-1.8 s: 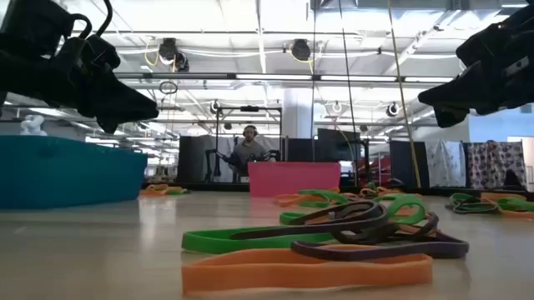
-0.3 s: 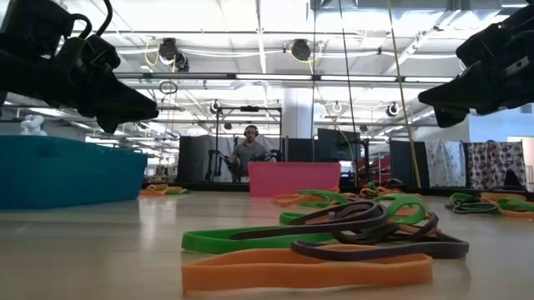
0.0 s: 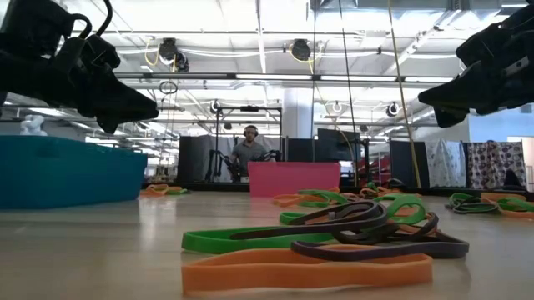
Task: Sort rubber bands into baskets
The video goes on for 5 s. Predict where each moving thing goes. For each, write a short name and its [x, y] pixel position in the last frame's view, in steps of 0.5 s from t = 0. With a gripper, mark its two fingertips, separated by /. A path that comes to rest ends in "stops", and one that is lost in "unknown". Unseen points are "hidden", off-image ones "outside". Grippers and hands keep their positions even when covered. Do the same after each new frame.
green rubber band: [322, 197] [322, 197] [322, 197] [322, 197] [322, 197] [322, 197] [322, 197] [322, 197] [322, 197] [325, 197] [322, 180]
robot's left gripper: [158, 114]/[155, 106] [158, 114]/[155, 106] [158, 114]/[155, 107] [158, 114]/[155, 107] [165, 82]/[163, 74] [179, 46]/[176, 38] [269, 72]/[269, 69] [331, 139]/[331, 141] [325, 165]/[323, 167] [317, 198]/[314, 202] [312, 200]/[312, 201]
robot's right gripper: [419, 100]/[419, 100] [419, 100]/[419, 100] [419, 100]/[419, 100] [419, 100]/[419, 100] [417, 84]/[417, 84] [414, 78]/[414, 78] [403, 97]/[403, 97] [388, 108]/[388, 108] [358, 153]/[358, 153] [354, 149]/[354, 149] [351, 150]/[351, 150]

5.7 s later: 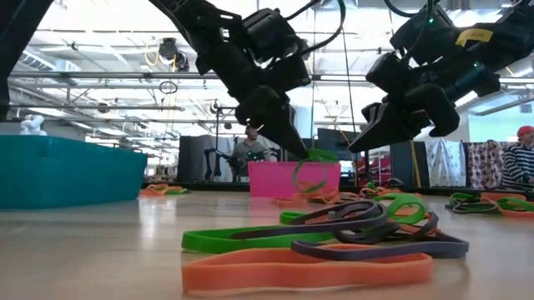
green rubber band: [320, 157] [303, 172] [286, 189] [278, 197] [278, 197] [278, 197] [277, 197] [276, 197] [277, 195] [247, 166] [171, 130]
green rubber band: [310, 176] [301, 182] [297, 192] [297, 197] stops
robot's left gripper: [306, 158]/[306, 159] [289, 170]/[289, 170] [284, 174]/[282, 177] [287, 192]/[286, 195] [301, 191]/[300, 195] [296, 185]/[295, 188] [285, 195]/[283, 198] [277, 192]/[276, 194] [266, 198]/[264, 200] [253, 159]/[253, 159] [135, 118]/[135, 118]

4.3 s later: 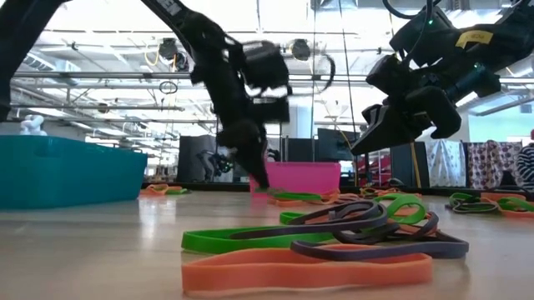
green rubber band: [277, 193] [202, 127] [124, 134] [77, 138] hidden hidden hidden hidden hidden hidden hidden
green rubber band: [174, 191] [174, 191] [174, 191] [174, 191] [174, 191] [174, 191] [174, 191] [174, 191] [181, 178] [174, 159] [178, 167]
orange rubber band: [164, 188] [164, 188] [164, 188] [164, 188] [164, 188] [164, 188] [164, 188] [164, 188] [178, 179] [175, 179] [164, 188]
robot's left gripper: [267, 188]/[267, 188] [191, 120]/[191, 120] [89, 126]/[89, 126] [80, 136]/[79, 136] [131, 128]/[129, 127] [173, 167]/[176, 167] [169, 188]/[172, 189] [168, 190]/[171, 191] [183, 176]/[183, 176] [177, 141]/[178, 141] [181, 145]/[182, 145]

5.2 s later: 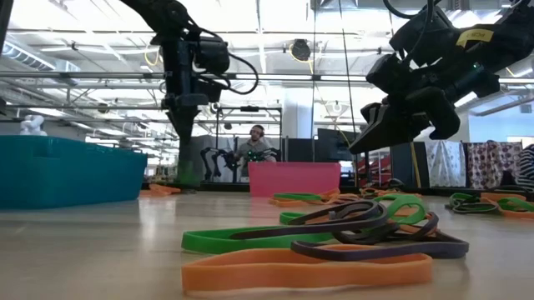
green rubber band: [187, 176] [190, 189] stops
robot's left gripper: [186, 144]/[187, 145] [197, 154]/[199, 154] [198, 177]/[200, 179] [189, 193]/[190, 196] [200, 172]/[200, 172] [168, 139]/[168, 139] [142, 109]/[142, 109] [86, 144]/[86, 144] [98, 143]/[93, 144] [176, 134]/[172, 135] [252, 77]/[252, 73]
robot's right gripper: [352, 151]/[352, 151] [352, 151]/[352, 151] [351, 151]/[351, 151] [351, 151]/[351, 151] [351, 150]/[351, 150] [351, 151]/[351, 151] [349, 148]/[349, 148] [345, 141]/[345, 141] [345, 142]/[345, 142] [370, 143]/[370, 143] [374, 160]/[374, 160]

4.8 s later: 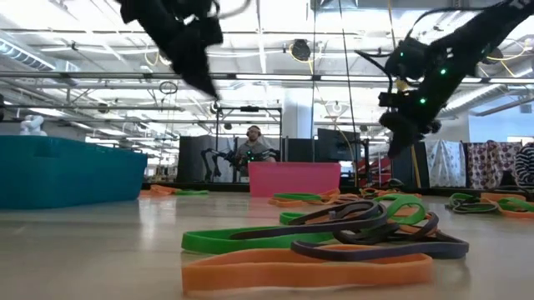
green rubber band: [370, 187] [370, 187] [370, 187] [370, 187] [370, 187] [369, 187] [368, 187] [367, 187] [364, 178] [347, 117] [338, 80]
robot's left gripper: [224, 100]/[223, 98] [265, 78]/[265, 75] [269, 119]/[268, 118] [268, 118]/[268, 117] [269, 117]/[268, 116] [269, 117]/[268, 116] [269, 118]/[268, 117] [267, 120]/[267, 119] [270, 115]/[270, 114] [296, 88]/[297, 86] [313, 85]/[315, 84]
robot's right gripper: [385, 156]/[385, 156] [365, 170]/[366, 170] [358, 187]/[365, 187] [358, 194]/[366, 194] [355, 161]/[355, 161] [355, 180]/[361, 180] [359, 185]/[370, 184] [359, 191]/[366, 190] [359, 171]/[359, 171] [342, 91]/[342, 91] [344, 59]/[344, 59]

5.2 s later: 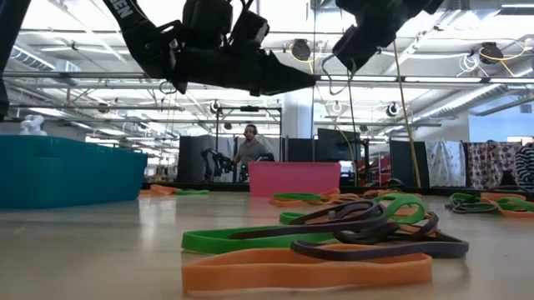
green rubber band: [338, 74] [333, 72] [328, 72] [326, 79] [317, 85] [226, 105] [133, 123] [101, 122] hidden hidden hidden
robot's left gripper: [316, 81]/[316, 80] [318, 73]/[318, 71] [318, 74]/[316, 72] [318, 72]/[316, 70] [317, 75]/[317, 75] [232, 115]/[232, 115] [115, 117]/[115, 117] [95, 115]/[95, 115] [85, 116]/[79, 113] [222, 59]/[215, 47] [327, 124]/[325, 117]
robot's right gripper: [340, 57]/[340, 57] [334, 57]/[334, 57] [329, 62]/[329, 62] [327, 66]/[327, 66] [329, 66]/[325, 69] [336, 80]/[326, 88] [327, 130]/[316, 134] [343, 134]/[336, 143] [365, 122]/[358, 130] [399, 120]/[390, 127] [404, 122]/[393, 132]

